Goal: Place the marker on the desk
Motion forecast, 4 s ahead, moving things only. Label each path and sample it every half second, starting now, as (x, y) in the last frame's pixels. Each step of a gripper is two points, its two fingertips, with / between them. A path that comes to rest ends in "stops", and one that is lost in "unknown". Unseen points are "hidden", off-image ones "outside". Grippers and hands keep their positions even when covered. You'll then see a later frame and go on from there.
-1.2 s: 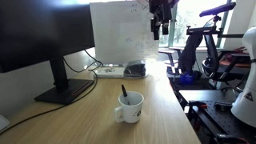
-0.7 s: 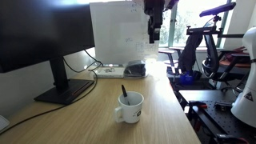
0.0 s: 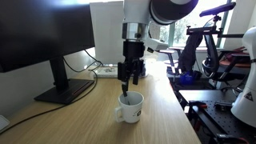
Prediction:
black and grey marker: (128, 100) (128, 100) (128, 100) (128, 101) (128, 100) (138, 82) (146, 74) (148, 85) (150, 96)
gripper: (135, 84)/(125, 90) (130, 90)/(126, 91) (135, 95)/(130, 98) (130, 99)/(125, 102) (127, 100)/(125, 102) (131, 81)/(129, 83) (151, 70)/(150, 71) (153, 90)/(151, 91) (143, 80)/(136, 84)

